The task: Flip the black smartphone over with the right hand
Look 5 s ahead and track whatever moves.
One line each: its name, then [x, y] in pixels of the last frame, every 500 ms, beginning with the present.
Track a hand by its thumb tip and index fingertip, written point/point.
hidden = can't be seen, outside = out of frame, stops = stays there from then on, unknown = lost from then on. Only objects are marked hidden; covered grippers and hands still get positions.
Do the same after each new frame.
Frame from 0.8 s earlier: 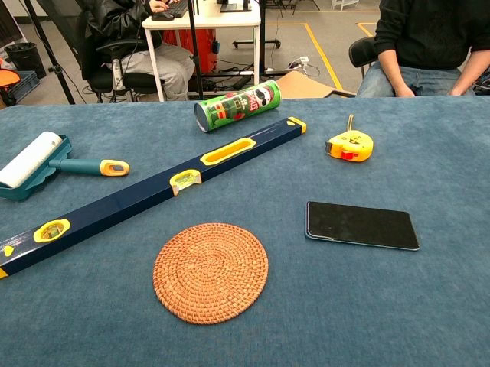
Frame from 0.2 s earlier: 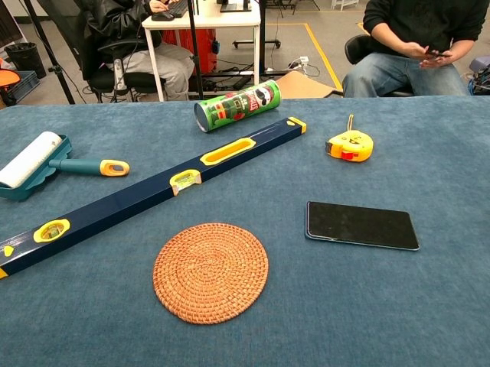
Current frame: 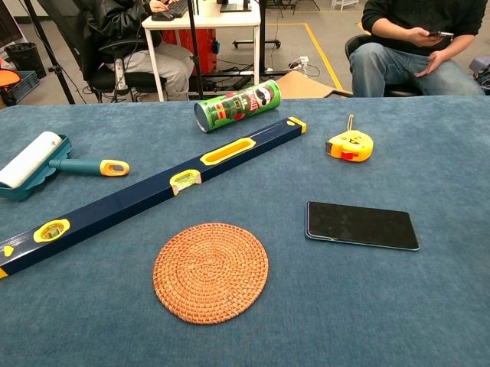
black smartphone with light blue back: [361, 226] [361, 226] [361, 226] [362, 226] [346, 220] [324, 204] [312, 154] [322, 151] [328, 183] [326, 211] [327, 212]
five-fingered robot hand: outside [390, 233]/[335, 166] [378, 248]/[330, 193] [371, 252]/[327, 201] [354, 245]/[314, 194] [331, 230]/[298, 176] [310, 171]/[306, 122] [315, 158]/[328, 126] [330, 171]/[346, 139] [348, 168]/[361, 121] [371, 138]/[377, 70]

